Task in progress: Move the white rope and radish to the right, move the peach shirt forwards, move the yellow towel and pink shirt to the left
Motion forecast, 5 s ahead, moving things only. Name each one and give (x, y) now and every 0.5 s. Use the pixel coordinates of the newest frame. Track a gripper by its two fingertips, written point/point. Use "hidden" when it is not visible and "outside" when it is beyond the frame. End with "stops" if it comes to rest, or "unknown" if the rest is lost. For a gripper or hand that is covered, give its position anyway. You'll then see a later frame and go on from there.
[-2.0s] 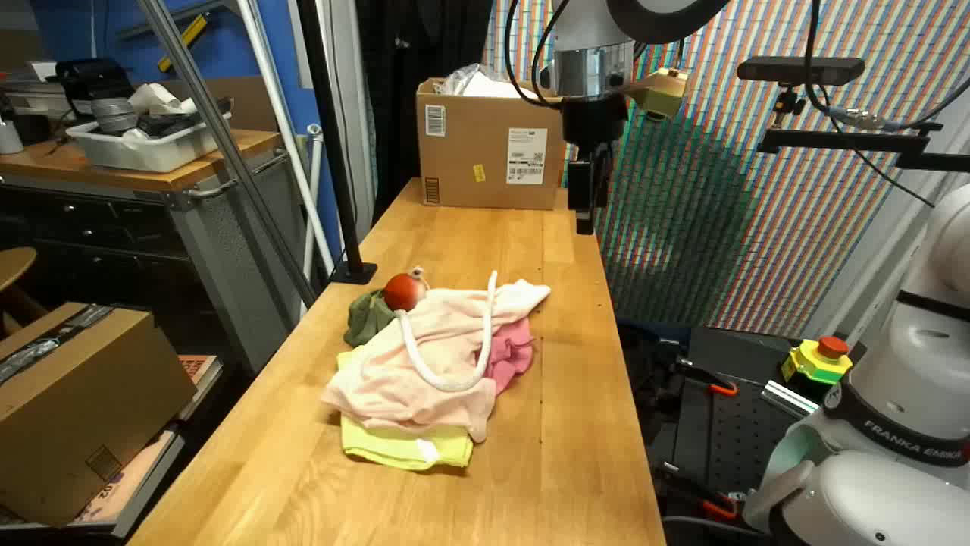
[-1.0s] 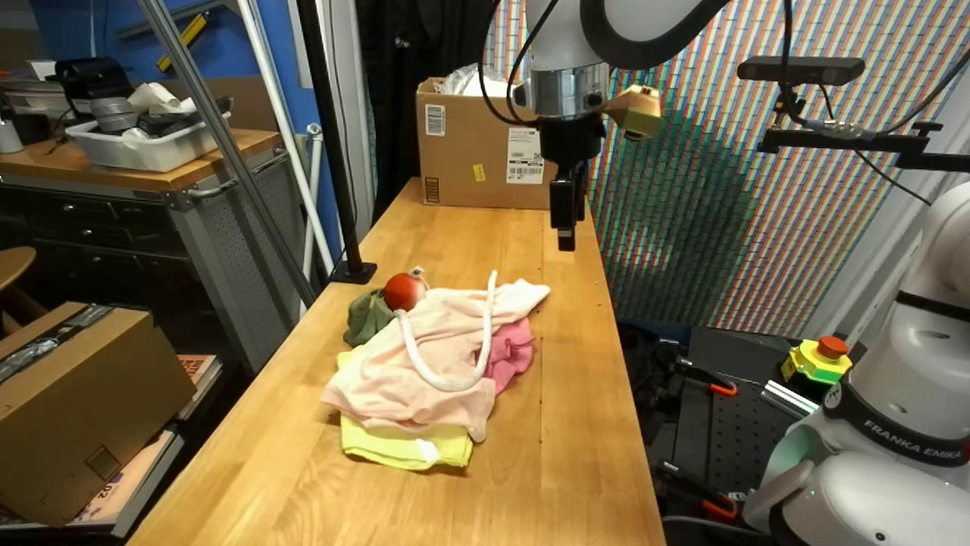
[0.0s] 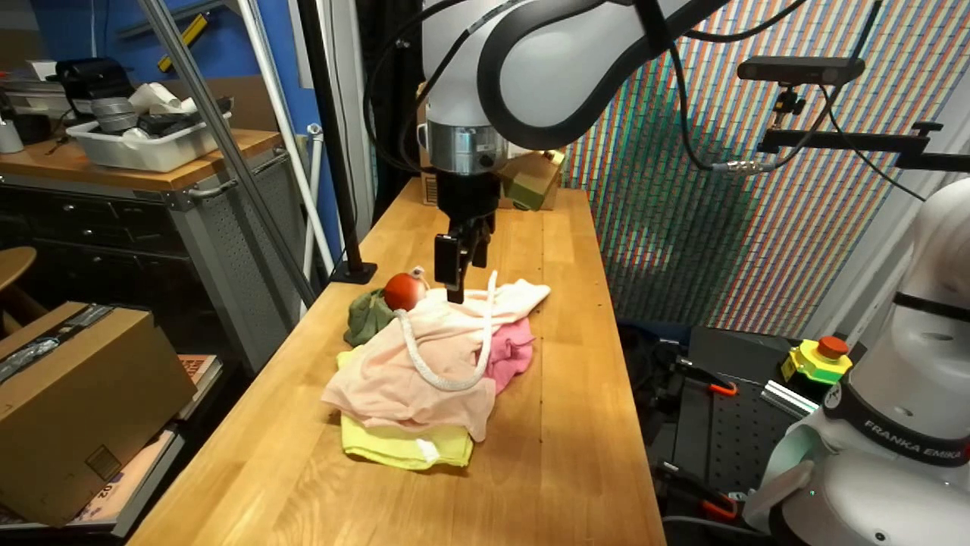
white rope: (453, 346) (453, 346) (453, 346) (453, 346) (453, 346) (453, 346) (453, 346) (453, 346) (451, 348) (450, 348) (447, 323)
gripper: (478, 265)/(457, 299) (453, 303)/(419, 338) (425, 341)/(381, 378) (417, 336)/(370, 368) (418, 330)/(368, 359) (418, 333)/(367, 363) (419, 332)/(369, 361) (418, 331)/(369, 357) (407, 342)/(384, 354) (398, 347)/(393, 350) (401, 318)/(396, 321)

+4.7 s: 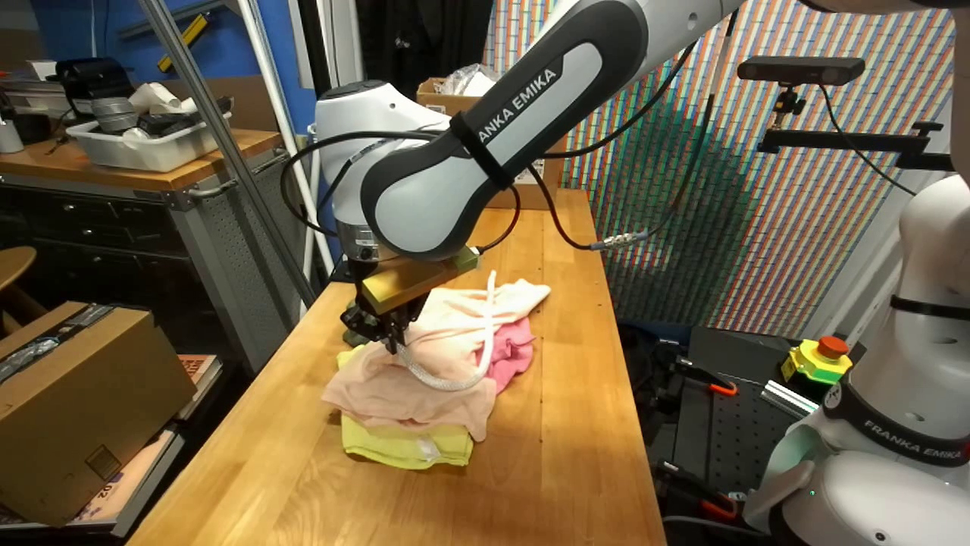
white rope: (450, 347) (445, 311) (440, 275) (438, 221) (459, 194) (491, 166) (531, 158) (550, 162) (563, 156) (575, 144) (574, 138)
gripper: (399, 345)/(393, 348) (402, 294)/(397, 298) (396, 213)/(391, 216) (407, 127)/(402, 130) (438, 83)/(433, 86) (488, 55)/(483, 58) (531, 49)/(527, 52) (550, 61)/(546, 63) (557, 55)/(553, 57) (571, 46)/(567, 49) (567, 47)/(563, 49)

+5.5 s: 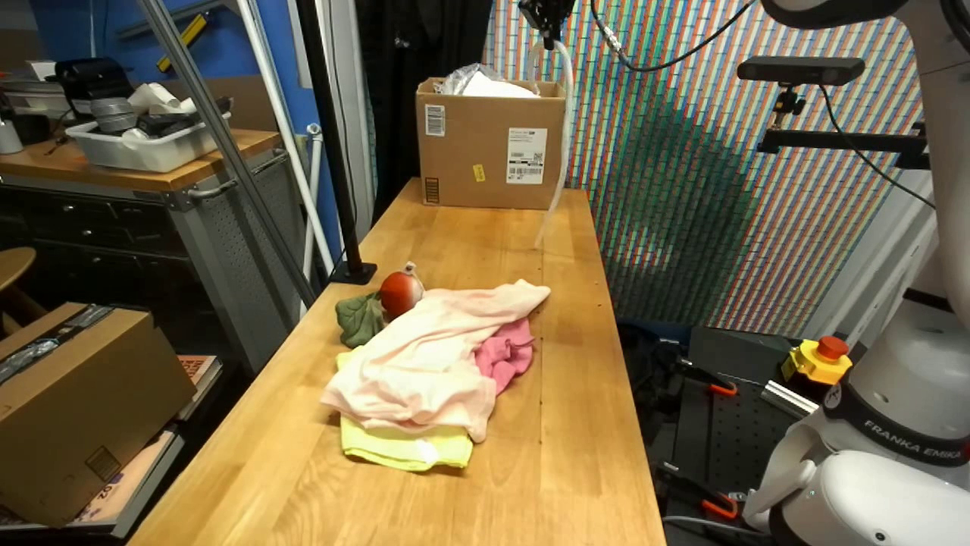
white rope: (562, 136) (567, 242) (573, 255) stops
gripper: (558, 44)/(552, 47) (568, 38)/(547, 51) (574, 31)/(547, 49) (554, 48)/(529, 61) (533, 107)/(516, 126) (512, 217)/(503, 253) (500, 241)/(494, 278) (472, 229)/(466, 265) (435, 226)/(425, 261) (408, 241)/(393, 274) (400, 256)/(385, 288)

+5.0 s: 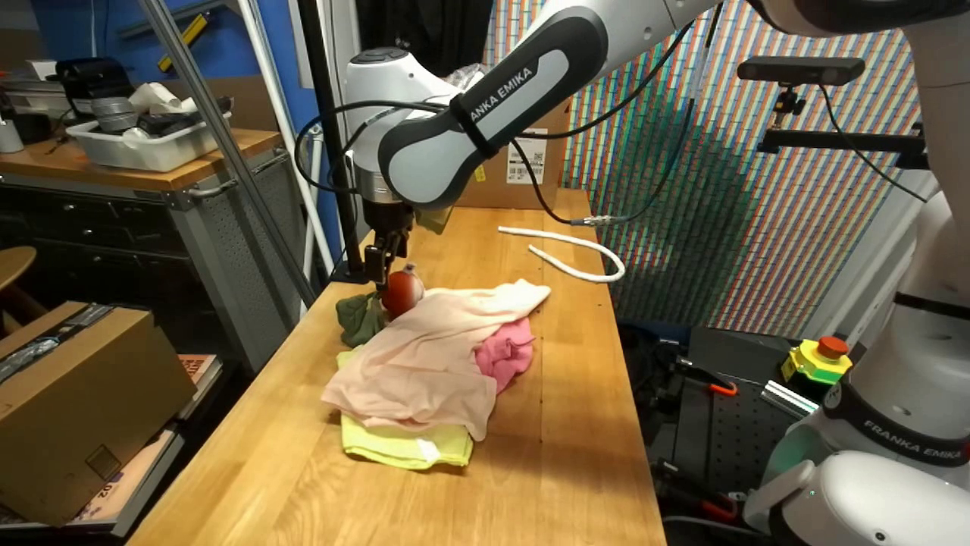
red plush radish with green leaves: (382, 305) (382, 305) (382, 305) (381, 299) (380, 292) (379, 282) (379, 236) (384, 201) (399, 183) (410, 171) (412, 168)
gripper: (400, 256)/(385, 288) (406, 266)/(390, 298) (408, 273)/(394, 305) (406, 281)/(398, 297) (404, 285)/(403, 288) (400, 258)/(399, 261) (395, 209)/(393, 212) (401, 181)/(399, 184) (417, 164)/(414, 167) (427, 152)/(424, 154) (430, 155)/(428, 157)

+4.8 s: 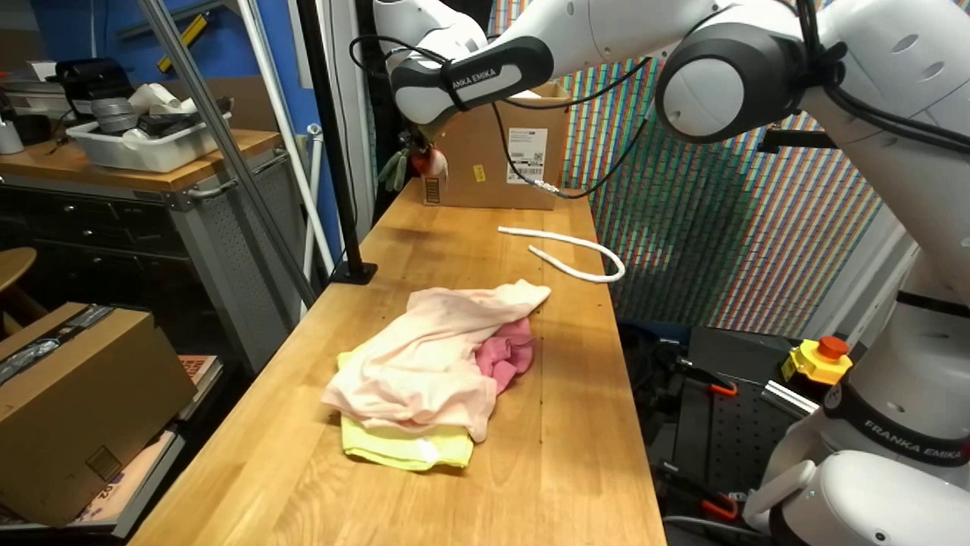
red plush radish with green leaves: (414, 165) (409, 172) (408, 179) (419, 219) (423, 232) stops
gripper: (431, 151)/(429, 153) (426, 161)/(423, 163) (426, 166)/(418, 170) (436, 159)/(411, 171) (441, 166)/(410, 185) (439, 178)/(408, 202) (432, 195)/(402, 220) (414, 222)/(388, 249) (419, 241)/(407, 270) (432, 270)/(429, 301) (430, 298)/(428, 334)

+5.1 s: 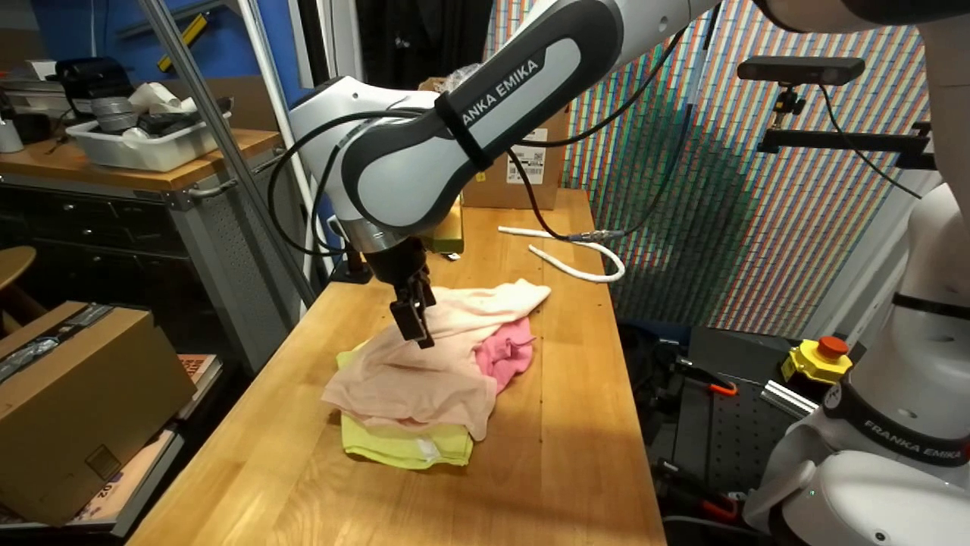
gripper: (430, 304)/(429, 343) (416, 316)/(415, 359) (414, 328)/(406, 372) (411, 351)/(398, 396) (418, 354)/(407, 400) (421, 357)/(413, 402) (424, 362)/(418, 407) (425, 366)/(421, 410) (421, 377)/(420, 404) (412, 368)/(412, 374) (399, 335)/(399, 341)

